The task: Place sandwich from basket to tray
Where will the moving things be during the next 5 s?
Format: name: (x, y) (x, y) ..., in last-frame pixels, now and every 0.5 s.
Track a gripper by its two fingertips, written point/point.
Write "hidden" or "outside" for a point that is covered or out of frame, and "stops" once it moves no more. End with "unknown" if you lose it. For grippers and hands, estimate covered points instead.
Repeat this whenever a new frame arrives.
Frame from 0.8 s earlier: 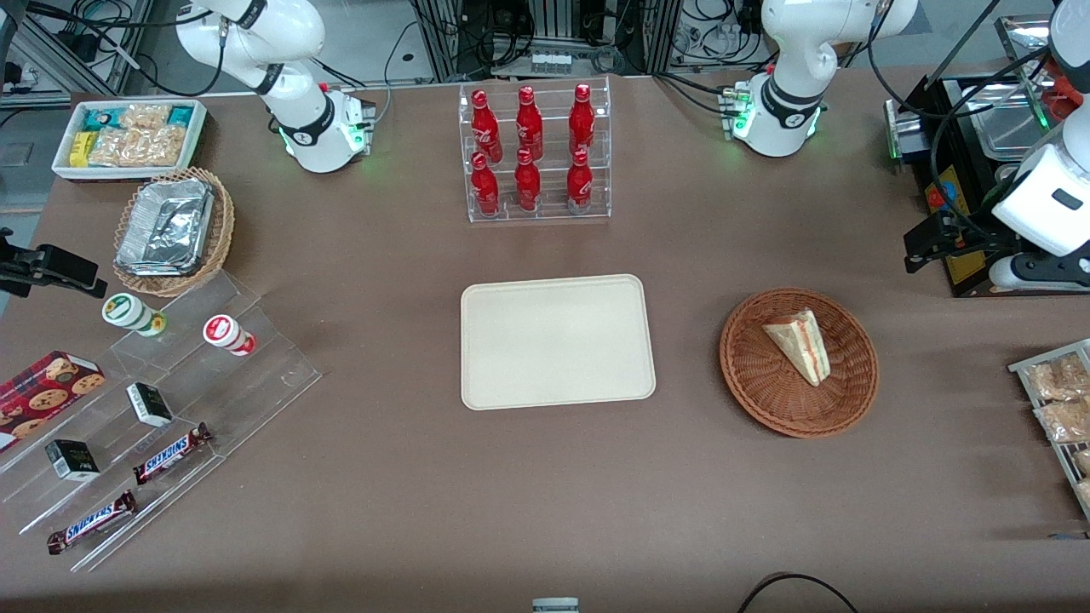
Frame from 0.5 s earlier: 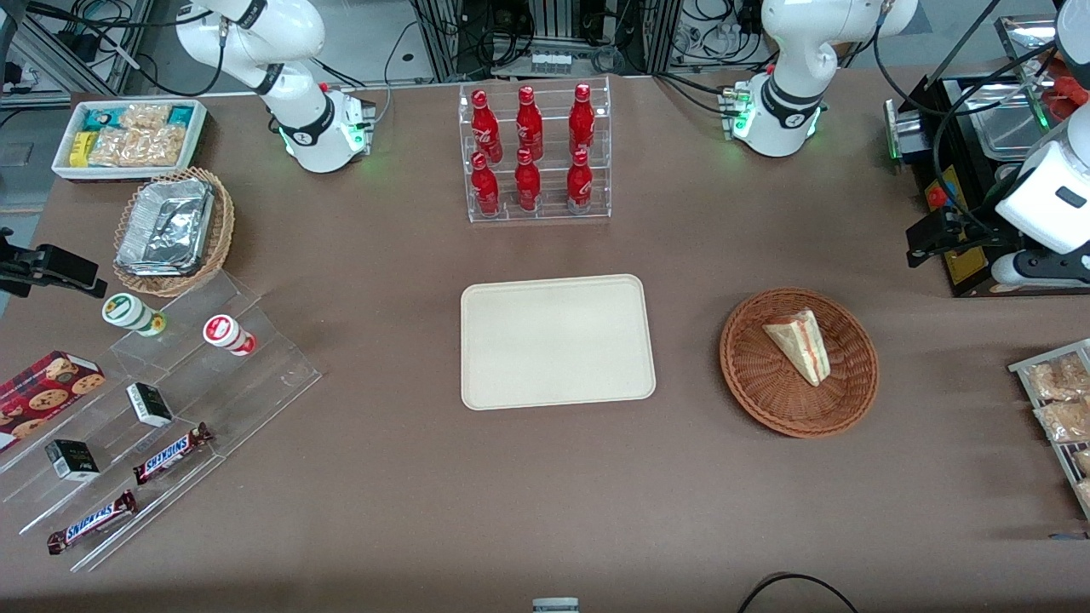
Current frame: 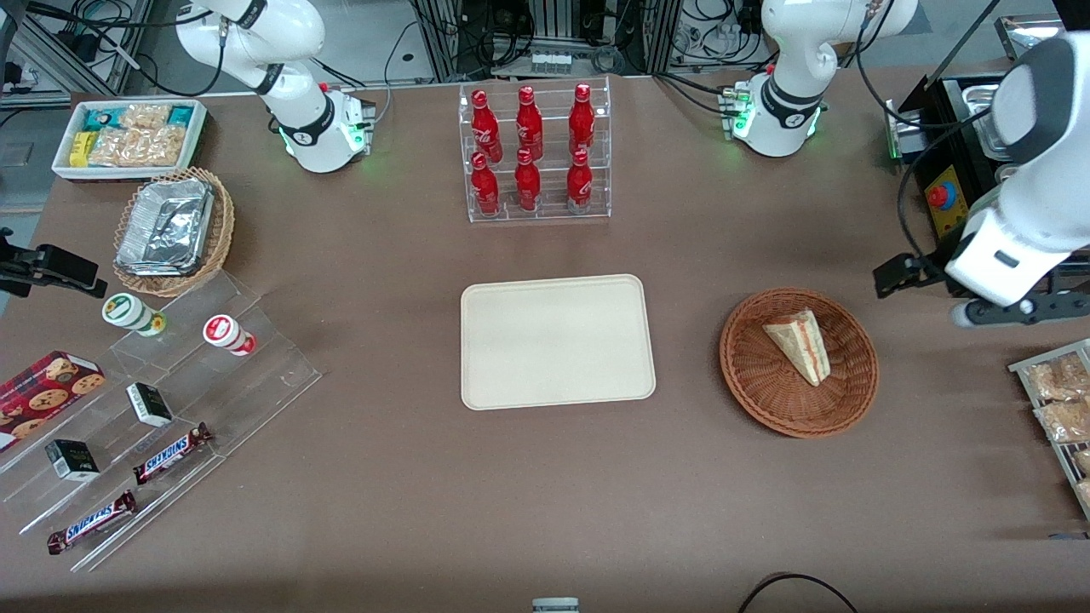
wrapped triangular sandwich: (799, 346) (799, 346) (799, 346) (799, 346) (800, 352) (809, 345) (763, 330) (638, 324) (562, 330) (554, 333) (554, 337)
gripper: (880, 293)/(944, 287) (832, 337)/(878, 318) (805, 337)/(846, 318) (784, 336)/(823, 318) (784, 342)/(808, 331) (811, 335)/(824, 330) (763, 312)/(774, 310) (633, 298)/(644, 297) (559, 310)/(568, 311) (549, 319)/(558, 319) (545, 322)/(564, 323)

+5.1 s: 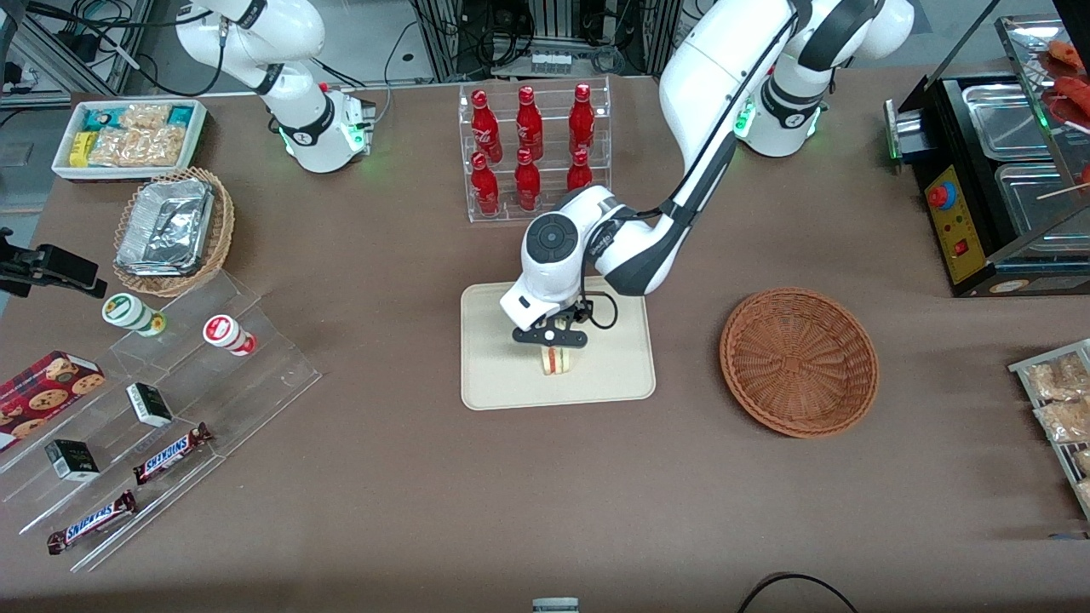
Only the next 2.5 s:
gripper: (542, 322)/(565, 324) (544, 319)/(595, 318) (656, 300)/(718, 291) (789, 277)/(857, 277) (869, 265)/(939, 271) (902, 261)/(974, 265)

